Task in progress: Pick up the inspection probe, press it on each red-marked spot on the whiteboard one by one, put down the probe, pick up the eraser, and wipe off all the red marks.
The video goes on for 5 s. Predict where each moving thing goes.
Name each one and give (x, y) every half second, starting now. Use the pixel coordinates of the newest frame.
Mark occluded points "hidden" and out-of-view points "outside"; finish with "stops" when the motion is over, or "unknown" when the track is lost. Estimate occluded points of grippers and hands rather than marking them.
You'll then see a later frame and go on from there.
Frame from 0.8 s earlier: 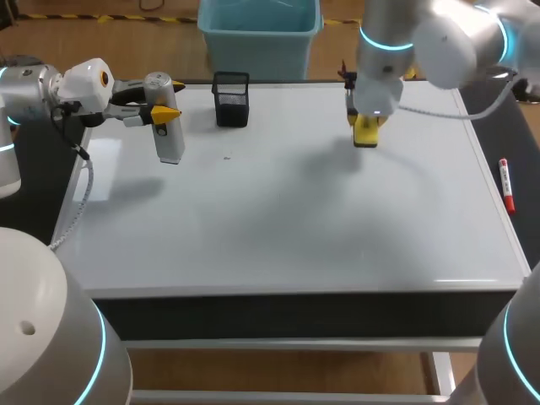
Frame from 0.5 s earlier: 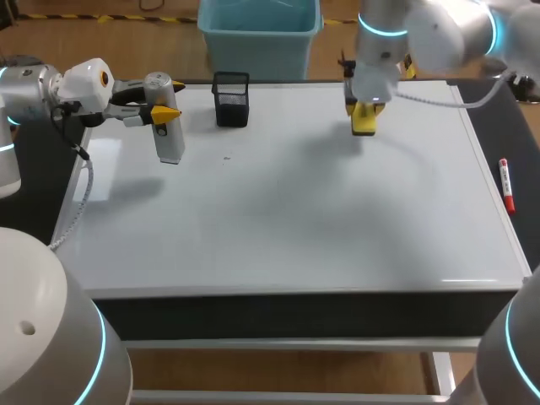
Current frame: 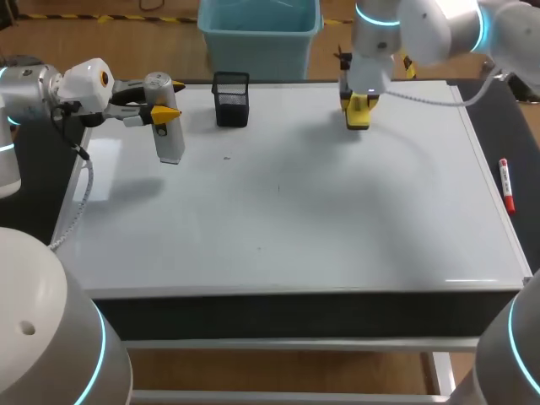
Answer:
yellow whiteboard eraser: (357, 110) (351, 110) (347, 112) stops
silver inspection probe: (165, 118) (165, 118) (165, 118) (165, 118) (165, 118) (165, 118) (165, 118) (165, 118) (165, 118) (168, 111) (188, 71)
robot's left gripper: (175, 96) (175, 96) (175, 96) (175, 96) (175, 96) (175, 96) (175, 96) (175, 96) (175, 96) (176, 94) (195, 51)
robot's right gripper: (358, 106) (350, 107) (347, 109) (346, 110) (362, 96) (386, 76) (405, 55) (417, 55) stops

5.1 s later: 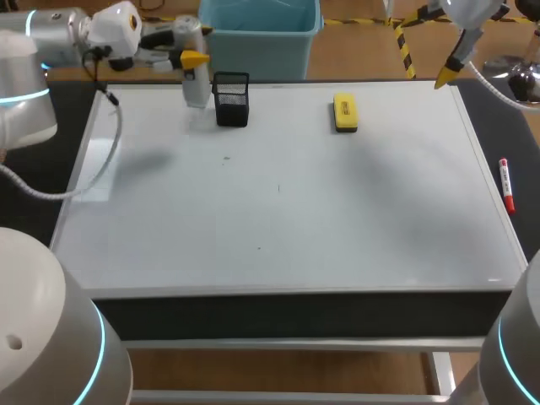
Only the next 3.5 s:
silver inspection probe: (193, 62) (219, 36) (224, 42) (226, 49) (228, 59) (231, 70) (231, 74) (231, 78)
robot's left gripper: (202, 41) (229, 15) (236, 21) (236, 26) (239, 37) (241, 51) (242, 58) (241, 60)

